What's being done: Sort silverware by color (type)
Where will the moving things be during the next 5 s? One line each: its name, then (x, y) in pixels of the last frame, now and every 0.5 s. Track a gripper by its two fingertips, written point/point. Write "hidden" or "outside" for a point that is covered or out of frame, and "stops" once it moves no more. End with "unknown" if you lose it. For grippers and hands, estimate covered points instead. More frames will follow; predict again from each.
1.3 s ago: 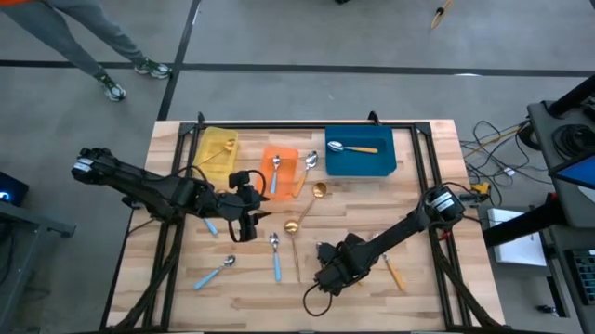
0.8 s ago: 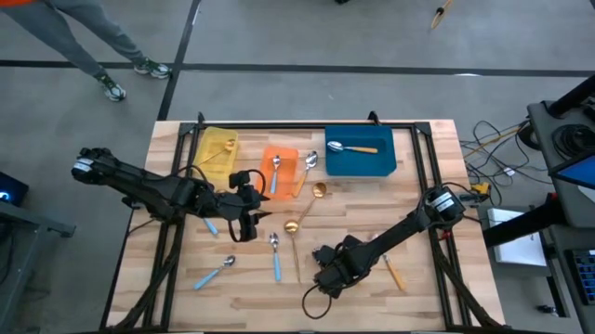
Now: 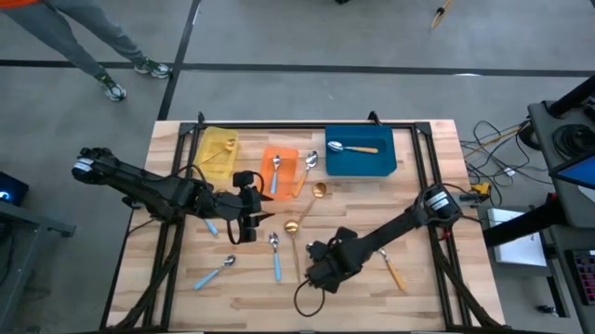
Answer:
wooden-handled spoon: (329, 263) (333, 224) (336, 185) (339, 147) (350, 137) (354, 139) stops
robot's left gripper: (273, 200)/(274, 212) (271, 206)/(271, 218) (268, 200)/(269, 212) (259, 180)/(262, 192) (249, 172)/(252, 184) (247, 169)/(251, 181) stops
robot's right gripper: (332, 258)/(332, 257) (335, 233)/(335, 232) (331, 197)/(331, 195) (336, 149)/(336, 147) (347, 139)/(347, 138) (351, 141)/(351, 140) (352, 143)/(352, 142) (350, 141)/(350, 140) (350, 139)/(350, 138) (350, 143)/(350, 142) (350, 147)/(350, 146)

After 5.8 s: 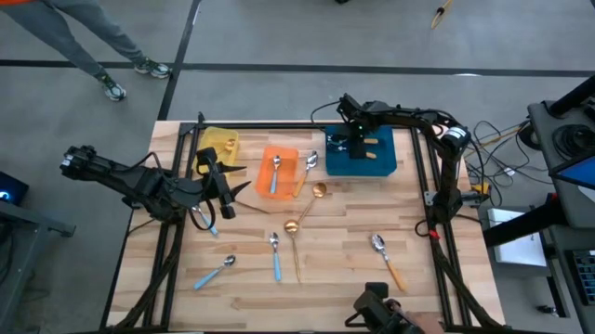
robot's left gripper: (246, 167)/(250, 179) (246, 167)/(250, 179) (246, 168)/(250, 180) (246, 168)/(250, 180) (246, 168)/(250, 180) (246, 168)/(250, 180) (246, 168)/(250, 180) (246, 168)/(250, 180) (246, 168)/(250, 180) (252, 173)/(256, 185) (257, 186)/(260, 198)
robot's right gripper: (350, 141)/(350, 140) (350, 142)/(350, 139) (349, 148)/(350, 144) (351, 151)/(352, 147) (352, 153)/(353, 150) (354, 151)/(354, 150) (357, 151)/(357, 148) (358, 150)/(359, 146) (347, 147)/(348, 143) (317, 164)/(318, 161) (293, 165)/(293, 161)

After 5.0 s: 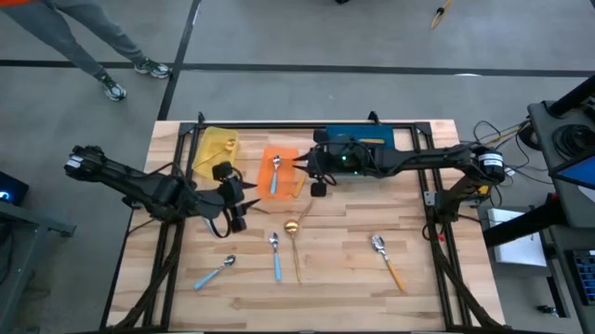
blue-handled spoon: (215, 273) (215, 273) (215, 273) (215, 273) hidden hidden hidden hidden (224, 271) (240, 252) (255, 232)
robot's left gripper: (257, 186)/(260, 198) (241, 227)/(244, 235) (226, 248)/(230, 257) (215, 265)/(219, 274) (213, 266)/(217, 276) (217, 265)/(221, 275) (217, 264)/(222, 274) (219, 269)/(221, 272) (229, 268)/(229, 268) (252, 259)/(252, 260) (265, 226)/(265, 226)
robot's right gripper: (293, 165)/(293, 161) (295, 165)/(295, 162) (312, 160)/(313, 157) (315, 160)/(315, 156) (315, 162)/(316, 158) (315, 162)/(316, 159) (315, 162)/(316, 159) (315, 160)/(315, 157) (315, 163)/(316, 159) (316, 164)/(317, 161) (317, 168)/(317, 164)

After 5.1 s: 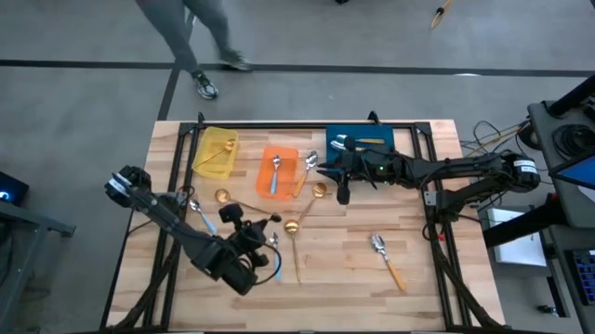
blue-handled spoon: (258, 228) (265, 205) (270, 184) (269, 170) (267, 157) (269, 155) (272, 156) (276, 157) (277, 156) (279, 155) (289, 158)
robot's left gripper: (266, 220)/(266, 220) (272, 193)/(272, 193) (272, 177)/(272, 177) (280, 164)/(280, 164) (268, 147)/(269, 148) (268, 149)/(268, 149) (268, 150)/(268, 150) (274, 155)/(275, 155) (275, 155)/(275, 155) (275, 154)/(276, 155) (267, 159)/(270, 167)
robot's right gripper: (316, 170)/(317, 167) (315, 175)/(315, 171) (315, 171)/(316, 168) (316, 161)/(317, 158) (295, 158)/(296, 156) (286, 155)/(287, 152) (276, 153)/(282, 142) (275, 150)/(280, 140) (277, 146)/(278, 143) (278, 145)/(278, 145) (291, 146)/(291, 146)

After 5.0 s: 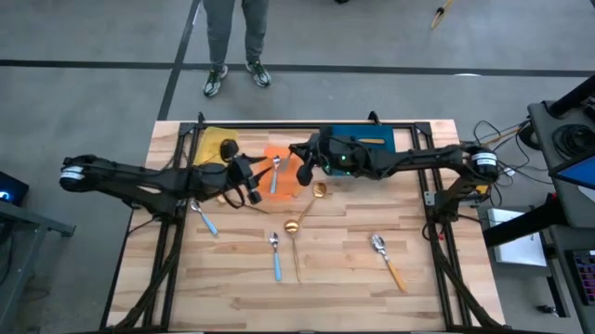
blue-handled spoon: (289, 157) (286, 172) (274, 180) (268, 181) (263, 179) (254, 165) (253, 154) (262, 156) (266, 156) stops
robot's left gripper: (267, 158)/(271, 166) (263, 187)/(262, 195) (261, 181)/(263, 193) (267, 185)/(268, 197) (269, 190)/(269, 191) (261, 165)/(261, 165) (258, 154)/(259, 155) (270, 159)/(271, 160) (267, 153)/(268, 154) stops
robot's right gripper: (290, 146)/(290, 146) (283, 161)/(283, 161) (270, 173)/(270, 172) (259, 175)/(259, 175) (259, 174)/(259, 174) (263, 160)/(267, 151) (255, 156)/(260, 148) (254, 155)/(259, 147) (256, 153)/(261, 145) (258, 149)/(259, 149) (262, 146)/(262, 146)

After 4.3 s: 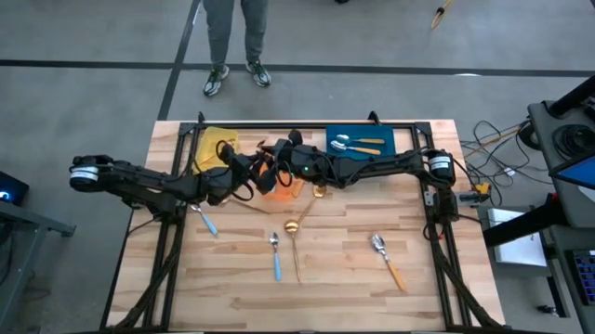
blue-handled spoon: (263, 152) (267, 153) (271, 155) (274, 156) (275, 159) (277, 163) (278, 168) (281, 175) (281, 175) (281, 175) hidden
robot's left gripper: (266, 152)/(267, 153) (265, 152)/(267, 154) (252, 145)/(258, 153) (231, 133)/(239, 141) (223, 131)/(231, 139) (219, 130)/(227, 138) (220, 131)/(228, 139) (219, 131)/(227, 139) (220, 132)/(228, 140) (230, 142)/(236, 152) (231, 154)/(236, 163)
robot's right gripper: (258, 150)/(259, 147) (259, 149)/(259, 149) (269, 135)/(269, 135) (269, 145)/(269, 145) (272, 153)/(273, 153) (278, 153)/(278, 153) (279, 159)/(279, 159) (278, 165)/(278, 165) (276, 163)/(276, 163) (278, 167)/(278, 167) (278, 185)/(278, 185)

